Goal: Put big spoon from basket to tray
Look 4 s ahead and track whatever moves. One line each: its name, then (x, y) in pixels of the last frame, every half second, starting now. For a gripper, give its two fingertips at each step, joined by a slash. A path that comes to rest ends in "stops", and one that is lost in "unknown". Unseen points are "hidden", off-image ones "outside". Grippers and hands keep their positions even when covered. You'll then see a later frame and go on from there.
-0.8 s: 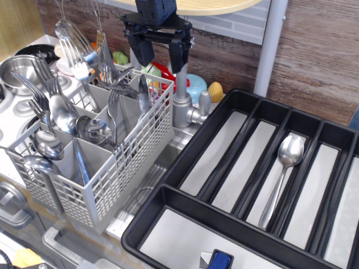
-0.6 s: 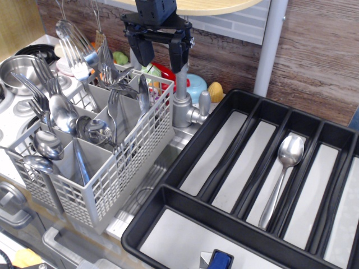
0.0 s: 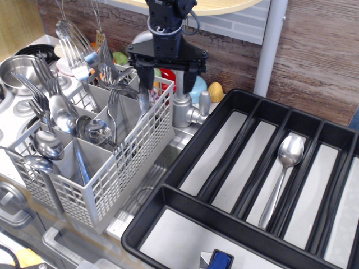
big silver spoon: (137, 119) (137, 119) (137, 119) (137, 119) (137, 119) (135, 123) (125, 105) (161, 89) (198, 73)
black robot gripper: (148, 89)/(188, 93) (143, 85)/(183, 88) (141, 88)/(177, 90) (138, 92)/(172, 91) (139, 96)/(160, 95) (141, 101)/(150, 100) (139, 81)/(146, 81) (180, 59)/(188, 60) (222, 38)/(229, 38)

